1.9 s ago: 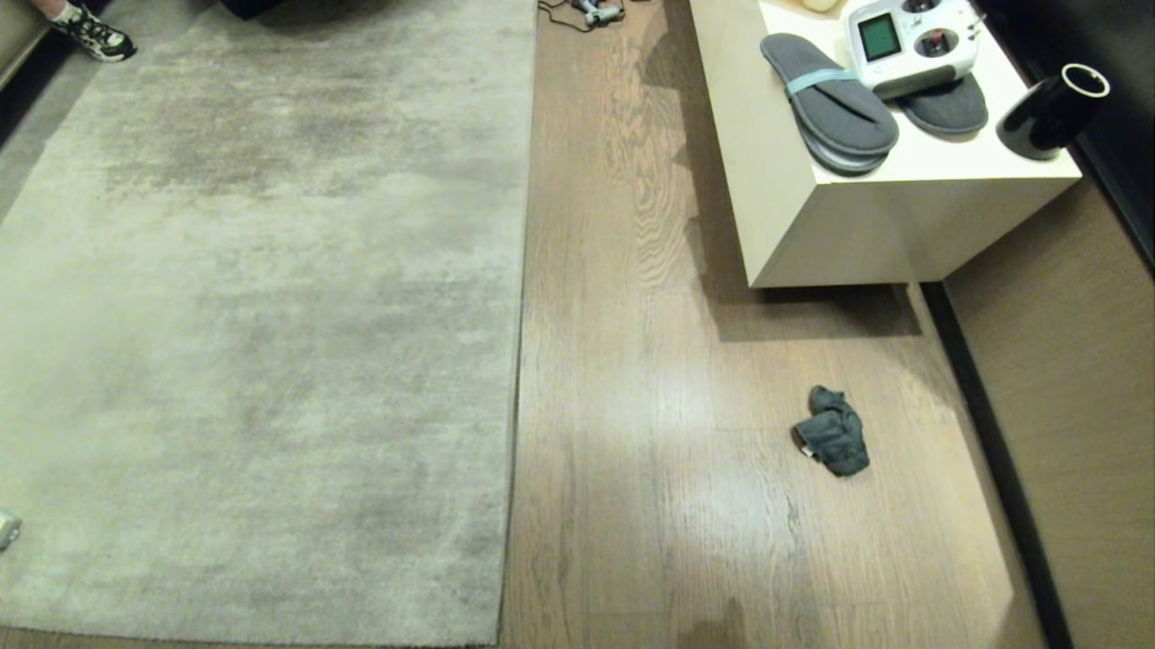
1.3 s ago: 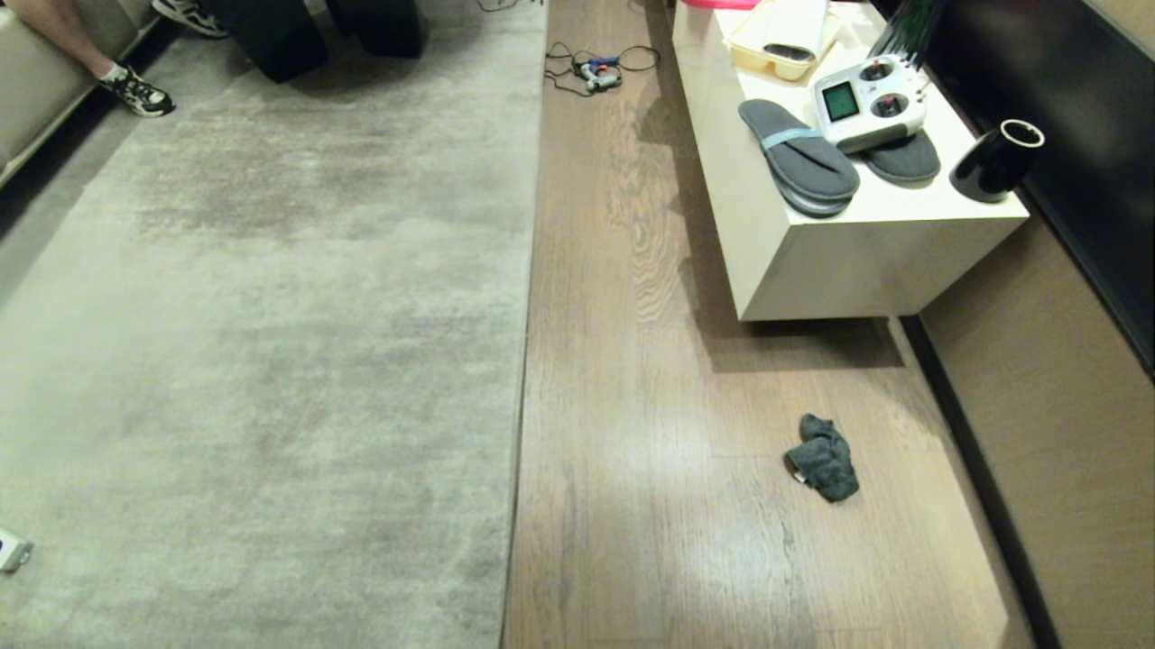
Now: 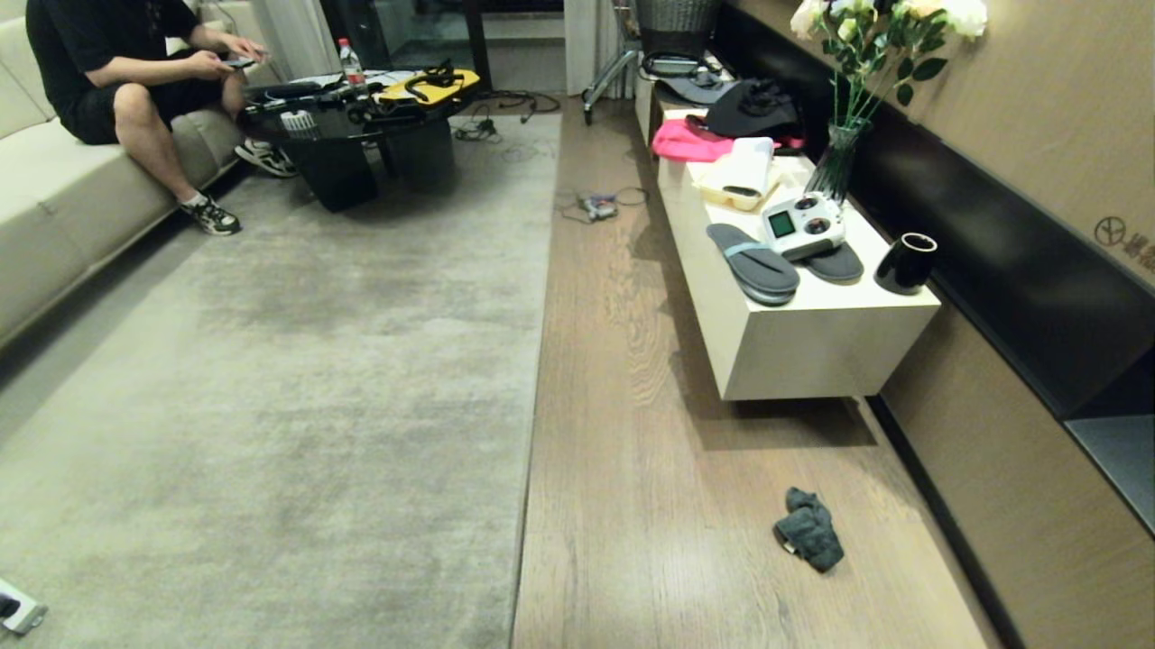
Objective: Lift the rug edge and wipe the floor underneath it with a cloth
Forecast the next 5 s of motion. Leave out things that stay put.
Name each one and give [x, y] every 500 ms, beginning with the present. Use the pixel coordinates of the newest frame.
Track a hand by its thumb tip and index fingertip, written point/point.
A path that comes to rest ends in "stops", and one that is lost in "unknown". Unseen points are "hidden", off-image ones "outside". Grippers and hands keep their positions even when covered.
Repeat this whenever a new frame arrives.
human hand on the left: [226, 58]/[233, 70] [251, 109]/[255, 121] [254, 116]/[258, 128] [254, 117]/[258, 128] [256, 119]/[260, 130] [260, 126]/[264, 136] [268, 143]/[272, 154] [273, 163]/[279, 173] [283, 179]/[287, 190] [281, 188]/[289, 199] [283, 194]/[289, 203]
human hand on the right: [253, 56]/[267, 54] [276, 109]/[289, 109] [278, 114]/[291, 116] [280, 114]/[294, 117] [281, 116]/[296, 120] [286, 124]/[300, 127] [291, 139]/[303, 142] [293, 151]/[306, 155] [304, 171]/[319, 175] [308, 184]/[323, 188] [304, 186]/[317, 189]

